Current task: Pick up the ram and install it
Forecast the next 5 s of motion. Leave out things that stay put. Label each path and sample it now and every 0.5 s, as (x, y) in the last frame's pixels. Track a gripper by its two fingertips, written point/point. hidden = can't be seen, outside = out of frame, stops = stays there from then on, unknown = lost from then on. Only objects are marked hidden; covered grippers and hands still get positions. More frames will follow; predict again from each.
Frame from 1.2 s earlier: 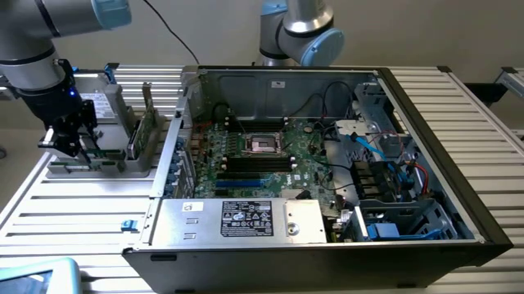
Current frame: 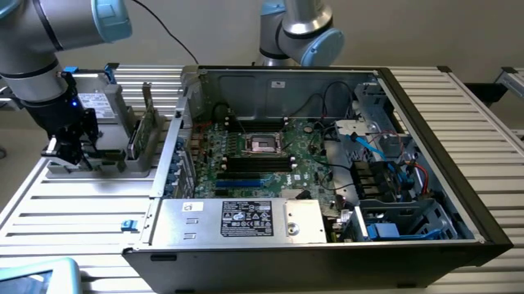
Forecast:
green RAM stick: (86, 166) (86, 166) (86, 166) (86, 166) (86, 166) (86, 165) (85, 164) (82, 161) (78, 155) (73, 149) (68, 143)
gripper: (94, 157)/(87, 169) (94, 157)/(86, 169) (95, 157)/(87, 169) (95, 158)/(88, 170) (95, 159)/(88, 170) (93, 163)/(91, 167) (93, 164)/(92, 166) (89, 160)/(89, 161) (85, 152)/(84, 154) (80, 145)/(79, 147) (77, 140)/(77, 142)

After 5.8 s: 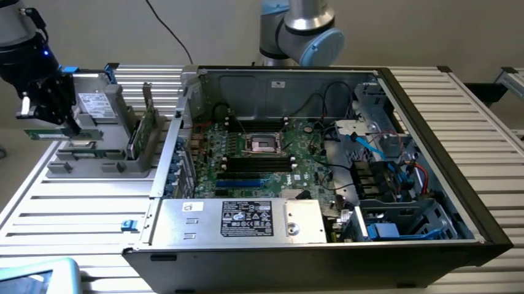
green RAM stick: (63, 135) (60, 129) (61, 126) (65, 123) (70, 117) (74, 112) (80, 106) (85, 100) (94, 94) (103, 88) (114, 84)
gripper: (73, 132)/(72, 133) (70, 126)/(70, 127) (72, 123)/(71, 124) (77, 120)/(76, 121) (82, 115)/(81, 116) (87, 109)/(86, 111) (92, 103)/(92, 105) (98, 97)/(97, 98) (104, 90)/(103, 91) (114, 84)/(113, 85) (126, 80)/(125, 82)

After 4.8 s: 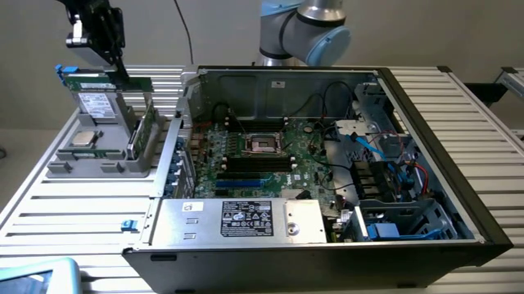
green RAM stick: (109, 84) (123, 83) (135, 82) (148, 82) (163, 82) (178, 83) (193, 85) (209, 87) (220, 90) (230, 93) (237, 95)
gripper: (121, 81)/(120, 83) (134, 80)/(134, 81) (149, 79)/(148, 81) (163, 79)/(163, 81) (177, 79)/(177, 81) (192, 80)/(191, 81) (206, 81)/(206, 83) (220, 84)/(220, 85) (234, 88)/(234, 89) (246, 91)/(246, 92) (249, 92)/(249, 93)

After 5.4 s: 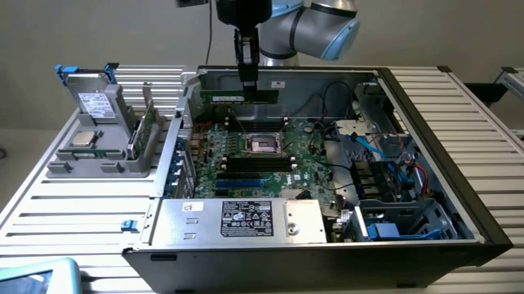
green RAM stick: (239, 96) (242, 96) (246, 97) (254, 102) (255, 107) (256, 111) (256, 114) (256, 117) (256, 119) (257, 123) (259, 127)
gripper: (250, 94)/(250, 95) (251, 92)/(252, 93) (257, 94)/(257, 95) (265, 98)/(265, 99) (266, 104)/(266, 105) (266, 106)/(266, 108) (266, 107)/(266, 108) (266, 111)/(266, 112) (266, 115)/(266, 116) (267, 120)/(267, 121) (269, 124)/(269, 125)

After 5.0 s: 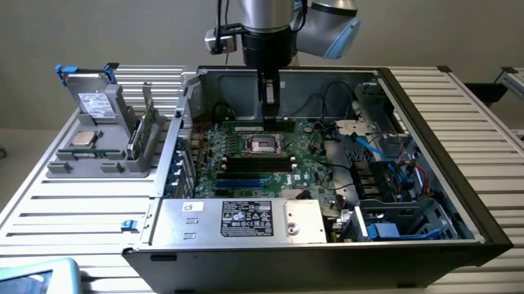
green RAM stick: (259, 127) (260, 131) (260, 134) (260, 137) (260, 140) (260, 143) (260, 146) (260, 148) (260, 150) (260, 153) (260, 155)
gripper: (269, 124)/(269, 125) (270, 128)/(270, 129) (270, 131)/(270, 132) (270, 135)/(270, 136) (270, 138)/(270, 139) (269, 141)/(270, 142) (269, 144)/(270, 145) (269, 145)/(269, 146) (269, 146)/(269, 148) (269, 150)/(269, 151) (269, 152)/(269, 154)

